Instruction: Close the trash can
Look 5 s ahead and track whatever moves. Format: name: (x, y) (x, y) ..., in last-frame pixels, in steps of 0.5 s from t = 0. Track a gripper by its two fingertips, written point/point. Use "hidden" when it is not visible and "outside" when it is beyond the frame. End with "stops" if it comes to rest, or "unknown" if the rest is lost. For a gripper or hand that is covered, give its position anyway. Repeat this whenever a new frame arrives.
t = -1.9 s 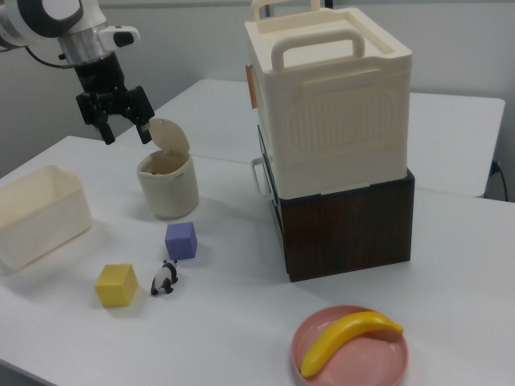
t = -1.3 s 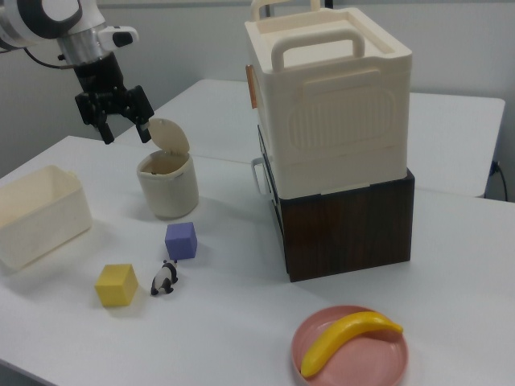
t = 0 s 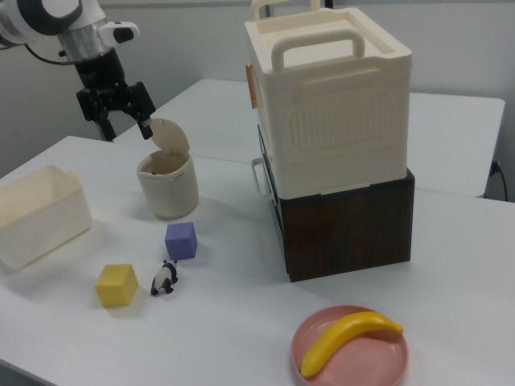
gripper: (147, 137)/(114, 139) (149, 134)/(116, 135) (149, 134)/(116, 135) (153, 133)/(119, 135) (161, 134)/(127, 136) (143, 136)/(138, 136) (147, 113)/(147, 113) (177, 118)/(177, 118) (177, 108)/(177, 109) (169, 107)/(169, 108) (166, 109)/(165, 109)

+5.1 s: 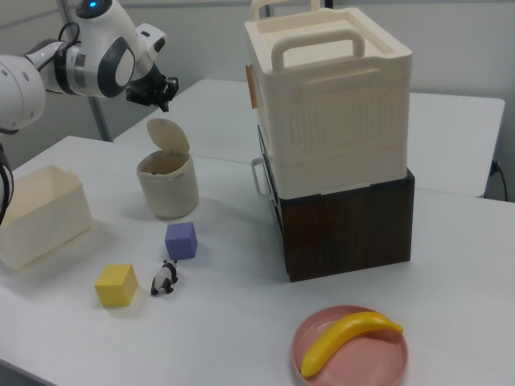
cream trash can lid: (168, 137) (168, 137) (168, 137) (168, 137) (168, 137) (168, 137) (167, 138) (167, 139) (166, 142) (164, 146) (163, 151)
gripper: (166, 109)/(166, 109) (167, 109)/(166, 109) (168, 113)/(167, 113) (166, 115)/(166, 116) (163, 118)/(162, 119) (156, 119)/(156, 119) (160, 120)/(159, 120) (165, 123)/(165, 123) (168, 132)/(168, 132) (166, 138)/(166, 138) (166, 147)/(165, 147)

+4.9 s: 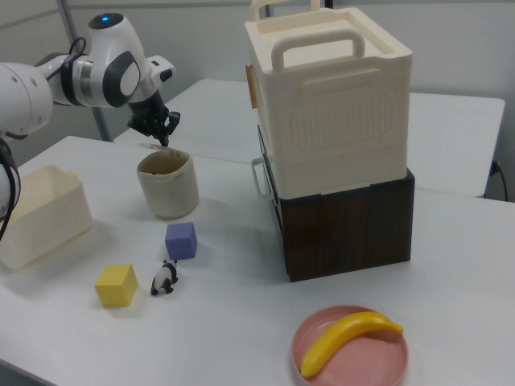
cream trash can lid: (163, 150) (163, 154) (163, 158) (163, 160) stops
gripper: (166, 145)/(166, 145) (162, 151)/(162, 151) (158, 158)/(158, 158) (157, 163)/(157, 163) (156, 169)/(156, 169) (155, 171)/(155, 171) (155, 153)/(155, 153) (151, 131)/(151, 131) (138, 127)/(138, 127) (144, 144)/(136, 144) (150, 130)/(119, 131)

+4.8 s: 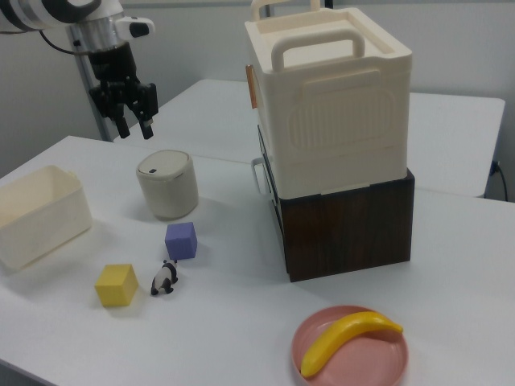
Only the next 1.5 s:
gripper: (148, 137)/(127, 136) (152, 128)/(116, 129) (149, 129)/(113, 130) (154, 122)/(117, 124)

